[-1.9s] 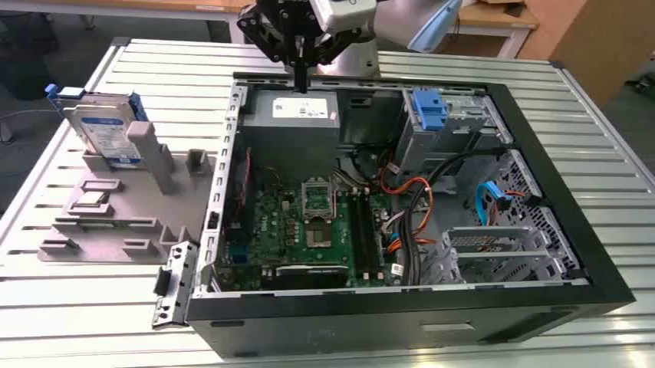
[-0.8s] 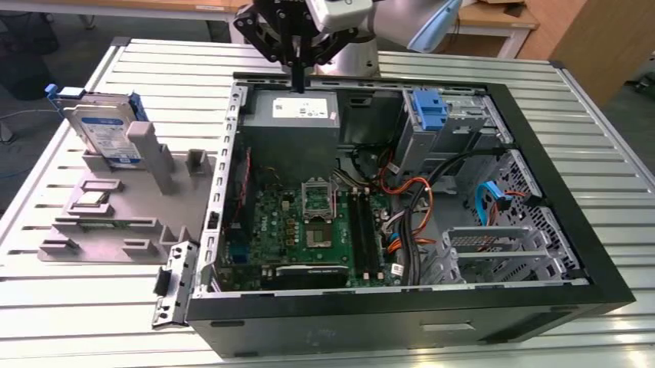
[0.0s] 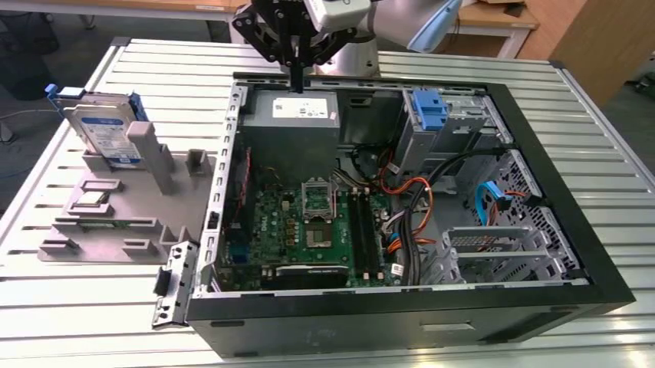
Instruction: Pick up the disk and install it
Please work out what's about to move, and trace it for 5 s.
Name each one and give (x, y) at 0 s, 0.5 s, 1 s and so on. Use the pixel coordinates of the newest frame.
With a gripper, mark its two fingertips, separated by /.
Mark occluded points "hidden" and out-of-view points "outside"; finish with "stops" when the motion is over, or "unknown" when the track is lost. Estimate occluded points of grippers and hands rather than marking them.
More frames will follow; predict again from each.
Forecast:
gripper: (299, 89)/(298, 89) (296, 89)/(296, 89) (293, 89)/(292, 89) (293, 89)/(292, 89) (291, 89)/(290, 89) (286, 89)/(286, 89) (283, 89)/(283, 89) (281, 89)/(280, 89) (280, 89)/(279, 89) (276, 89)/(276, 89) (273, 89)/(273, 88)

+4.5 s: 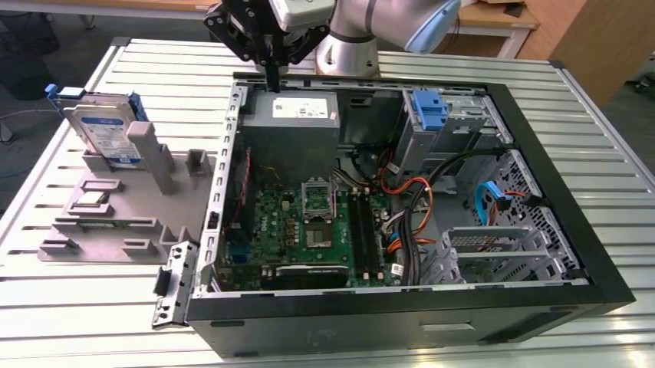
gripper: (276, 89)/(276, 89) (273, 89)/(273, 88) (271, 88)/(270, 88) (269, 88)/(268, 88) (267, 88)/(266, 88) (265, 88)/(265, 88) (265, 88)/(264, 88) (263, 88)/(262, 88) (260, 88)/(260, 88) stops

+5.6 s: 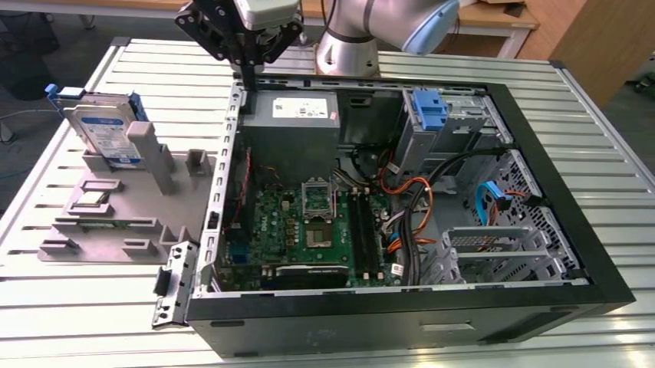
gripper: (254, 88)/(253, 88) (249, 88)/(248, 88) (240, 88)/(240, 88) (233, 88)/(232, 88) (226, 88)/(226, 87) (225, 87)/(224, 87) (224, 87)/(224, 87) (223, 87)/(222, 87) stops

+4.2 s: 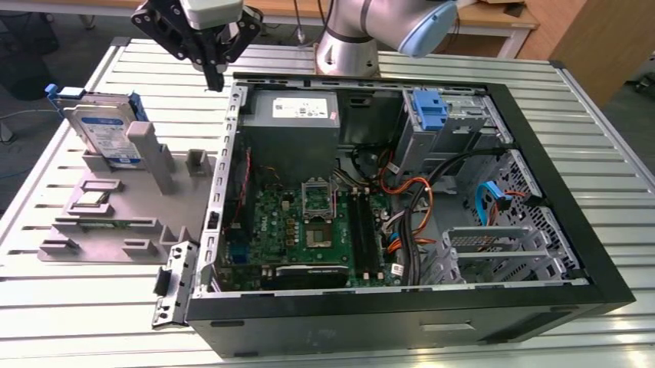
gripper: (219, 87)/(219, 87) (219, 87)/(218, 87) (218, 87)/(218, 87) (214, 87)/(214, 87) (207, 87)/(206, 87) (203, 87)/(202, 87) (202, 87)/(201, 87) (202, 87)/(201, 87) (199, 87)/(199, 87) (191, 87)/(191, 87) (178, 87)/(177, 87)

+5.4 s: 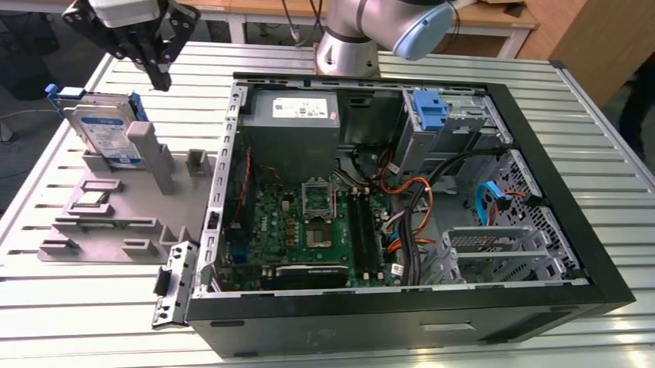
gripper: (165, 87)/(165, 87) (152, 87)/(151, 87) (140, 87)/(139, 87) (127, 87)/(126, 87) (114, 87)/(114, 87) (103, 87)/(102, 87) (100, 87)/(99, 87) (100, 87)/(99, 87) stops

